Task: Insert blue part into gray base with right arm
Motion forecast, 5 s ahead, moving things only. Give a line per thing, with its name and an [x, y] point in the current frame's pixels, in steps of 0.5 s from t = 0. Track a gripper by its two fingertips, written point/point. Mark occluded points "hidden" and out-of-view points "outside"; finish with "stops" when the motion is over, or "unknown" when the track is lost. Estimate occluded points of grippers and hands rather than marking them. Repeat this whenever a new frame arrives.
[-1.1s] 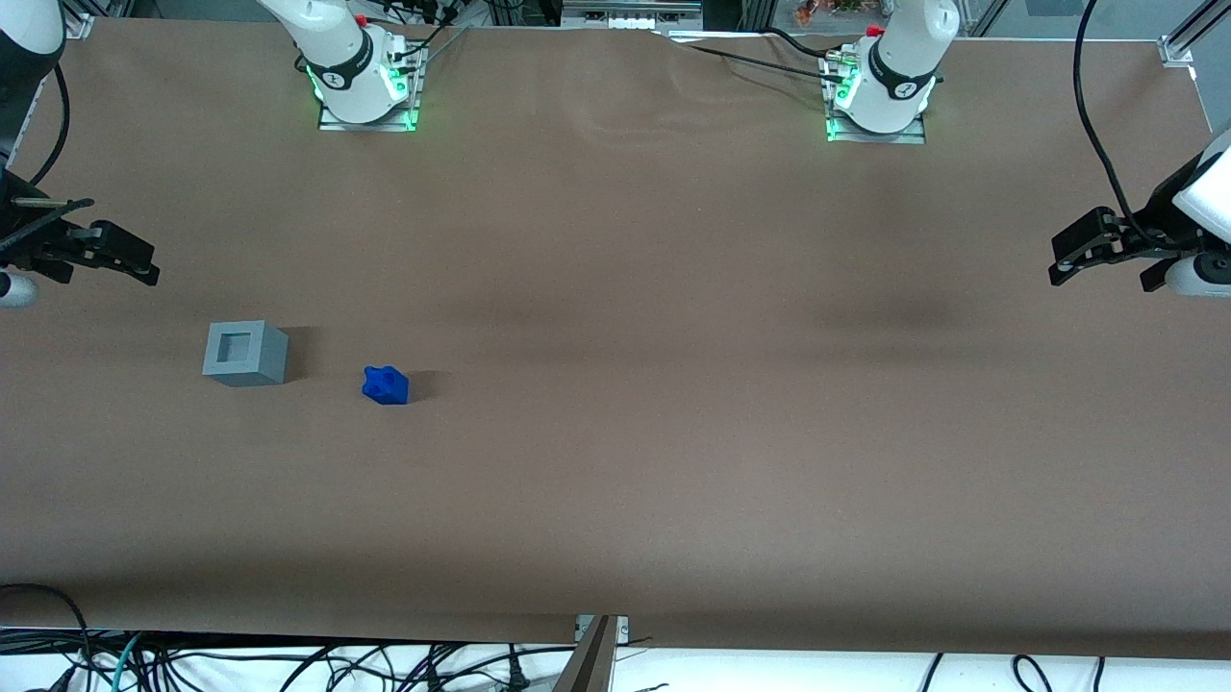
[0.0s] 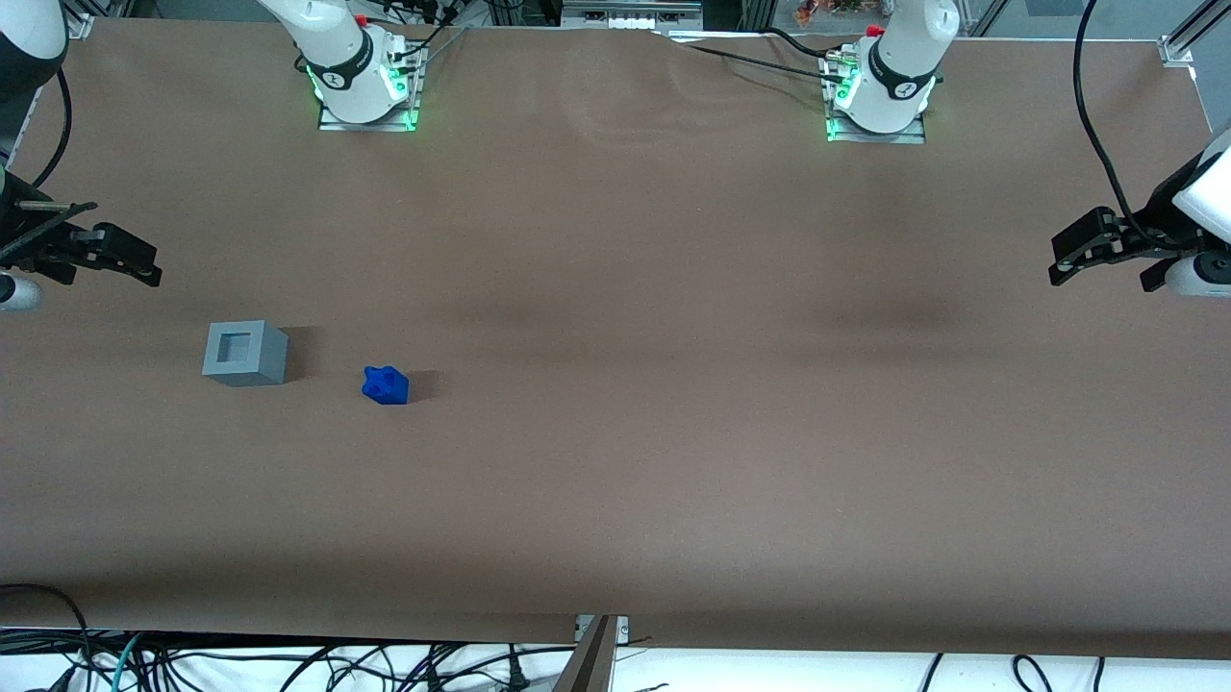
blue part: [385, 386] [385, 386] [385, 386] [385, 386] [385, 386] [385, 386] [385, 386] [385, 386] [382, 386] [324, 373] [265, 358]
gripper: [77, 279]/[155, 280] [77, 279]/[155, 280] [79, 279]/[157, 280] [124, 298]/[198, 297] [252, 351]/[317, 344] [304, 379]/[362, 373] [334, 386]/[388, 381] [345, 386]/[396, 381] [360, 386]/[387, 383] [313, 372]/[343, 371] [200, 353]/[233, 350]

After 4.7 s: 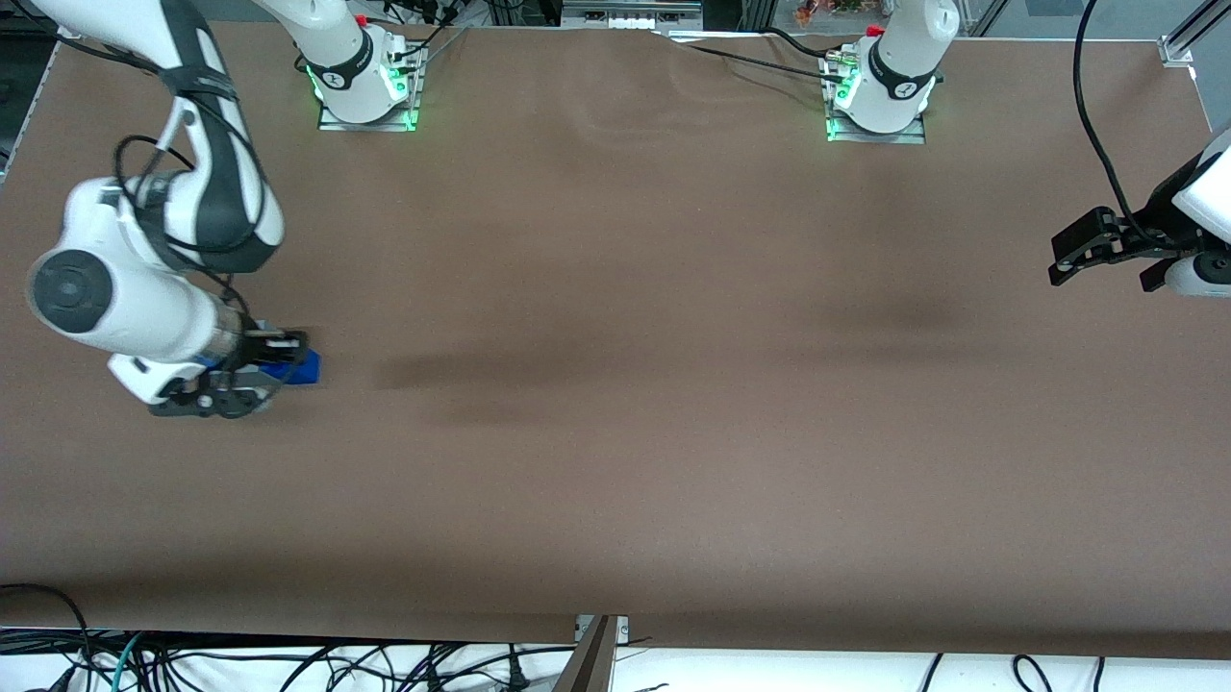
blue part: [292, 365] [250, 354] [213, 343] stops
gripper: [268, 361]/[300, 360] [186, 347]/[218, 345] [183, 341]/[215, 339] [184, 338]/[215, 334] [190, 342]/[220, 339] [191, 343]/[222, 340] [200, 345]/[230, 342] [179, 352]/[234, 346] [148, 367]/[213, 356] [93, 363]/[170, 347] [51, 340]/[137, 325]

